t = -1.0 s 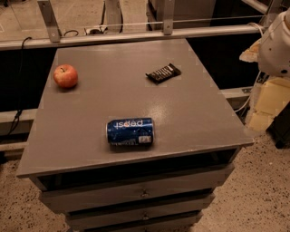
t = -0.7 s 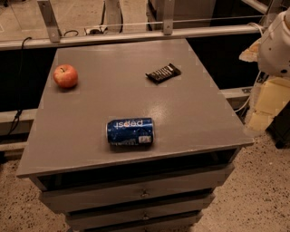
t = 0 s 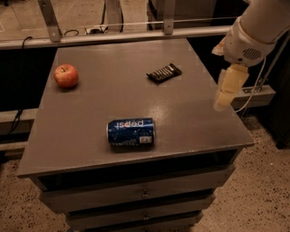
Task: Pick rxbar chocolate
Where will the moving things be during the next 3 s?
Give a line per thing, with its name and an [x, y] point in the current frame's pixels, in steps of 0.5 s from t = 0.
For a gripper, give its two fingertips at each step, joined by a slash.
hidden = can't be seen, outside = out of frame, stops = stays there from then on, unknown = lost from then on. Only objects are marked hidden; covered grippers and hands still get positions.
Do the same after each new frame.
robot gripper: [218, 109]/[213, 52] [193, 99]/[192, 52] [168, 89]/[171, 53] [163, 87]/[167, 56] [158, 85]/[164, 60] [155, 83]/[161, 65] [155, 81]/[161, 69]

